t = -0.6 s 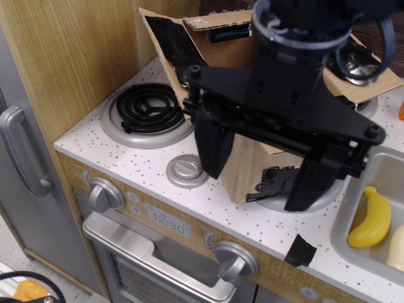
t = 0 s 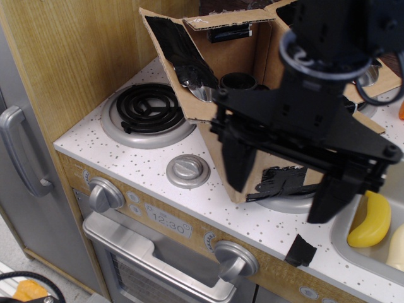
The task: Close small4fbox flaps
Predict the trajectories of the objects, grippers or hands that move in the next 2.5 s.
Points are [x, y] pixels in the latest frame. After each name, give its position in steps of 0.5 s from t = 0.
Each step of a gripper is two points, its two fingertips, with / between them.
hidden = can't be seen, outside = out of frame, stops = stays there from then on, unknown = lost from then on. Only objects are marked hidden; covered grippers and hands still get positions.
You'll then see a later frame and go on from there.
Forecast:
small cardboard box flap: [312, 128] [312, 128] [312, 128] [308, 103] [298, 90] [291, 88]
black robot gripper: [239, 191]/[314, 222] [275, 211]/[346, 238] [291, 199]/[357, 227] [298, 142]/[359, 175] [297, 91]/[352, 126] [278, 83]/[326, 114]

